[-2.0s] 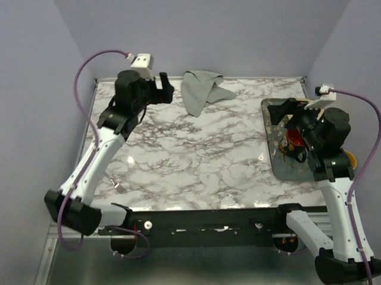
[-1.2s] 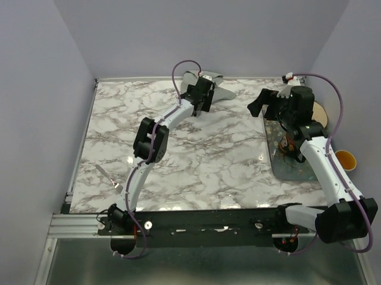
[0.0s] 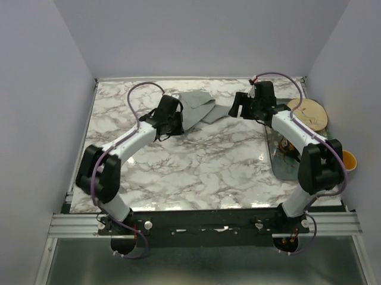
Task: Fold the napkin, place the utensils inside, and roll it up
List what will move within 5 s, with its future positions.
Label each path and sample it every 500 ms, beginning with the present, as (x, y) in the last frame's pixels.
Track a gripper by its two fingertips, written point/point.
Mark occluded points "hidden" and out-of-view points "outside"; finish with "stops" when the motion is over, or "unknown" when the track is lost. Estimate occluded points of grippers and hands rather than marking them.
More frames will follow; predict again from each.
grey cloth napkin: (197, 110) (188, 131) (188, 131) (188, 131) (188, 131) (188, 114) (175, 62) (186, 131) (188, 150) stops
robot's left gripper: (183, 132)/(183, 132) (176, 163)/(176, 163) (177, 164)/(177, 164) (177, 164)/(177, 164) (177, 164)/(177, 164) (148, 116)/(148, 116) (119, 41)/(119, 41) (171, 165)/(171, 165) (161, 159)/(169, 159) (170, 141)/(173, 140) (167, 150)/(170, 148)
robot's right gripper: (229, 113)/(243, 115) (194, 113)/(207, 104) (182, 131)/(187, 125) (185, 132)/(188, 128) (185, 122)/(185, 122) (190, 65)/(190, 65) (238, 8)/(238, 8) (239, 146)/(239, 146) (242, 126)/(261, 127) (204, 109)/(208, 110) (203, 117)/(207, 118)

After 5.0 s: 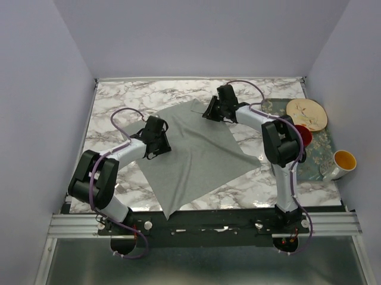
grey cloth napkin: (189, 152) (189, 152) (190, 150) (190, 150) (190, 150) (190, 147) stops
robot's left gripper: (167, 150)/(170, 149) (164, 153)/(168, 152) (163, 150)/(170, 147) (149, 133)/(155, 131) (145, 147)/(152, 144) (145, 138)/(152, 135) (145, 131)/(153, 128) (150, 126)/(157, 124) (131, 125)/(137, 121) (129, 123)/(136, 119) (108, 118)/(118, 110)
robot's right gripper: (203, 116)/(207, 118) (205, 114)/(208, 116) (220, 89)/(223, 94) (211, 111)/(216, 112) (220, 128)/(221, 129) (225, 126)/(227, 127) (228, 128)/(233, 129) (239, 147)/(243, 148) (243, 150)/(246, 151) (242, 147)/(253, 146) (180, 188)/(183, 182)

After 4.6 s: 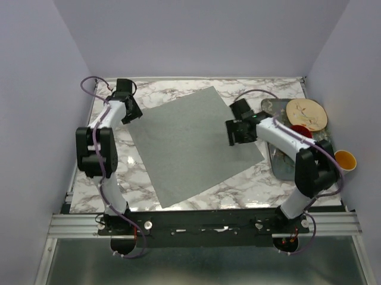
grey cloth napkin: (192, 145) (192, 145) (192, 145) (192, 145) (192, 145) (192, 144) (195, 137) (203, 127) (203, 125) (203, 122) (203, 120)
robot's left gripper: (130, 121)/(138, 117) (106, 121)/(117, 112) (107, 126)/(118, 118) (107, 127)/(118, 119) (107, 126)/(117, 119) (108, 128)/(119, 120) (118, 125)/(128, 118) (132, 127)/(142, 121) (137, 127)/(146, 121) (137, 125)/(146, 120) (138, 124)/(147, 118)
robot's right gripper: (232, 144)/(246, 142) (176, 193)/(179, 187) (159, 203)/(160, 198) (161, 208)/(162, 203) (163, 209)/(165, 204) (166, 203)/(166, 203) (191, 148)/(191, 148) (211, 108)/(211, 108) (204, 93)/(204, 93) (212, 86)/(212, 86) (208, 82)/(208, 82)

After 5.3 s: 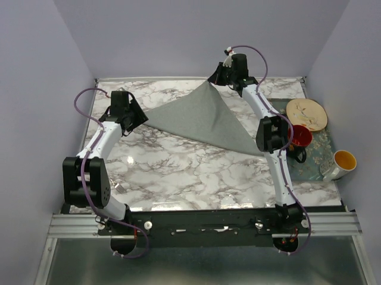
robot's left gripper: (138, 124)/(147, 118) (140, 118)/(148, 112) (143, 115)/(149, 110) (146, 110)/(148, 108) (140, 114)/(142, 112) (138, 114)/(140, 111) (165, 106)/(167, 104) (168, 107)/(170, 105) (167, 106)/(169, 104) (166, 103)/(169, 100) (168, 107)/(170, 105)
robot's right gripper: (209, 80)/(209, 80) (209, 79)/(209, 79) (208, 78)/(217, 79) (235, 109)/(241, 110) (247, 140)/(250, 141) (251, 144)/(255, 145) (222, 99)/(226, 101) (209, 103)/(210, 103) (217, 104)/(218, 105) (224, 107)/(225, 108) (227, 108)/(227, 108)

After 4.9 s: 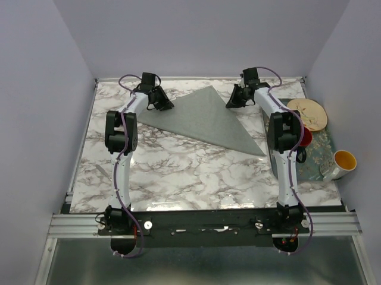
robot's left gripper: (170, 107)/(172, 105) (165, 107)/(167, 105) (161, 107)/(168, 102) (136, 108)/(137, 107) (132, 114)/(133, 114) (130, 113)/(132, 111) (125, 120)/(127, 118) (111, 131)/(117, 125) (95, 186)/(101, 174) (98, 181)/(108, 167) (104, 179)/(108, 172)
robot's right gripper: (227, 107)/(227, 107) (229, 110)/(230, 110) (221, 107)/(225, 107) (233, 141)/(234, 141) (252, 146)/(252, 147) (254, 148)/(255, 148) (253, 147)/(253, 147) (222, 150)/(229, 149) (209, 162)/(222, 157) (208, 159)/(220, 154) (207, 159)/(219, 154)

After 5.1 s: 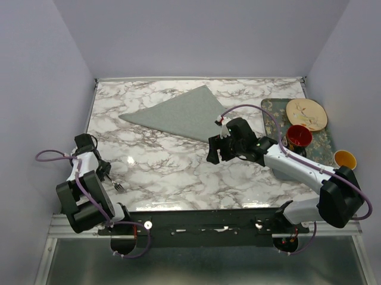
silver fork: (111, 179) (142, 156) (170, 138) (175, 140) (177, 140) (175, 145) (175, 150) (174, 149) stops
robot's left gripper: (104, 178)/(108, 173) (122, 162)/(122, 162) (173, 125)/(173, 125) (179, 133)/(179, 133) (175, 133)/(175, 133) (166, 133)/(177, 124) (170, 132)/(174, 128) (171, 125)/(171, 125) (163, 127)/(163, 127) stops
robot's right gripper: (207, 159)/(219, 154) (206, 161)/(219, 154) (193, 151)/(199, 145) (184, 149)/(190, 145) (177, 146)/(178, 146) (176, 148)/(176, 148) (180, 155)/(180, 155) (176, 142)/(182, 138) (172, 147)/(176, 143) (170, 146)/(176, 141) (168, 147)/(172, 143)

